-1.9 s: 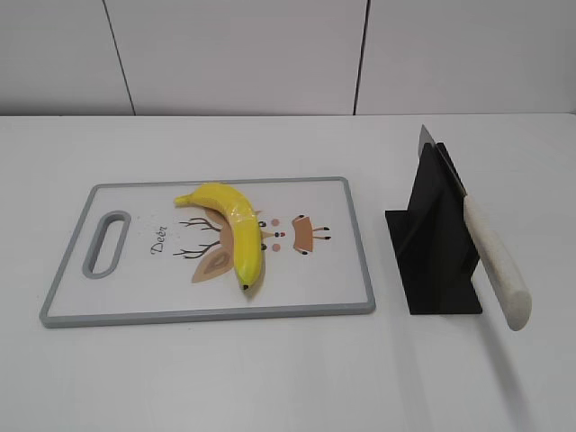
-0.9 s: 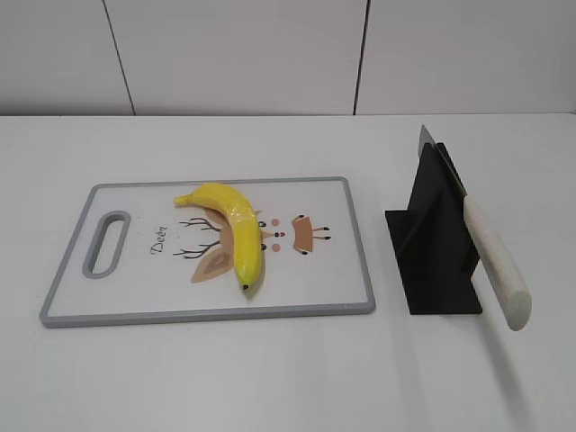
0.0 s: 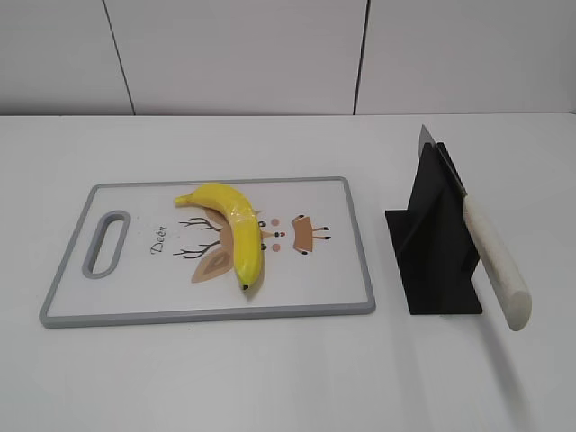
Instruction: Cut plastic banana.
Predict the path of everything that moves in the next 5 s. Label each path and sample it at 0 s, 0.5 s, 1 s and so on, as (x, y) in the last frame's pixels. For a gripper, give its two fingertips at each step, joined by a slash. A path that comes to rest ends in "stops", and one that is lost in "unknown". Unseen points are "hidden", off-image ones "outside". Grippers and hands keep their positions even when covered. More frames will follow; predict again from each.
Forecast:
knife with white handle: (475, 225) (475, 225) (475, 225) (475, 225) (475, 225) (478, 223) (487, 209) (505, 167) (487, 118) (455, 69) (396, 50)
robot's right gripper: outside outside outside (492, 273)/(558, 271) (462, 301)/(516, 300) (477, 299)/(496, 300) (486, 274)/(506, 276) (510, 227)/(531, 228) (519, 142)/(540, 143) (513, 122)/(527, 113) (460, 87)/(464, 74)

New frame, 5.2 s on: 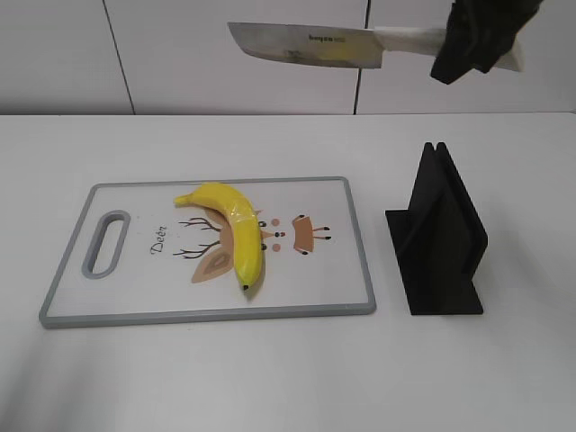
knife with white handle: (374, 47) (298, 100) (286, 115) (274, 131) (272, 155) (281, 188) (282, 162) (281, 120) (286, 125) (295, 108) (315, 43)
robot's left gripper: outside (73, 10)/(90, 70) (182, 124)/(176, 169) (191, 151)/(190, 160) (197, 169)/(197, 169) (225, 227)/(225, 227) (218, 188)/(218, 188) (208, 151)/(208, 151) (214, 114)/(216, 169) outside/(166, 51) outside
robot's right gripper: (432, 80)/(436, 68) (372, 112)/(369, 100) (343, 147)/(340, 137) (338, 150)/(335, 140) (341, 170)/(339, 160) (355, 229)/(352, 220) (354, 175)/(351, 165) (354, 142)/(351, 131) (352, 140)/(349, 130) (352, 118)/(354, 108) (347, 76)/(357, 71)

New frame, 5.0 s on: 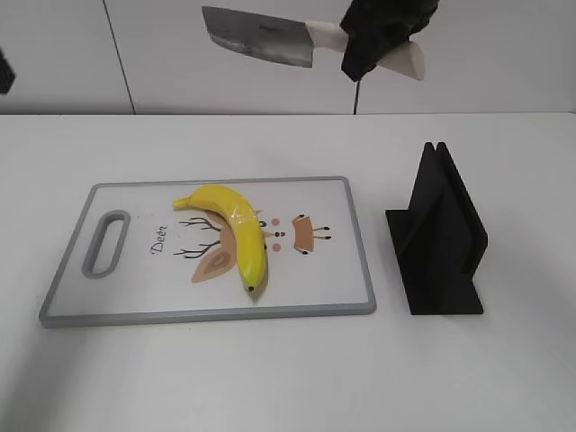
knife with white handle: (312, 43) (341, 36) (413, 109) (473, 151) (506, 170) (502, 174) (499, 177) (493, 187) (484, 204) (475, 221) (474, 223)
robot's left gripper: outside/(3, 89) outside outside stops
robot's right gripper: (347, 77)/(357, 71) (358, 73)/(372, 72) (431, 153)/(448, 152) (485, 208)/(505, 208) (523, 216)/(544, 217) (513, 215)/(535, 216) (506, 212)/(527, 213) (486, 251)/(506, 251) (457, 259)/(510, 261) (471, 239)/(546, 235) outside

